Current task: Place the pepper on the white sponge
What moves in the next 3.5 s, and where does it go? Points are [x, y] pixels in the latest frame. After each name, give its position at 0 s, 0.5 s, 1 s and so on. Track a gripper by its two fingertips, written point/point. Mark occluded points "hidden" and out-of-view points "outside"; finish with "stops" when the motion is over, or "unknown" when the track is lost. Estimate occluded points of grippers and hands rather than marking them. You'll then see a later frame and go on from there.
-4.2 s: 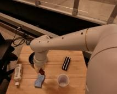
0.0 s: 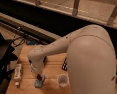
dark red pepper: [39, 77] [39, 77] [39, 76] [40, 79] [41, 81] [41, 82] stops
robot's right gripper: [36, 78]/[40, 76] [36, 78]/[40, 75] [36, 77]/[40, 75] [38, 77]/[38, 76] [39, 81]/[40, 80] [36, 83]/[43, 79] [34, 85]/[45, 78] [33, 83]/[45, 76]

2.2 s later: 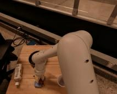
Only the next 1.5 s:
robot's right gripper: [39, 82]/[41, 80] [35, 84]/[44, 79] [34, 85]/[45, 77] [33, 83]/[45, 75]

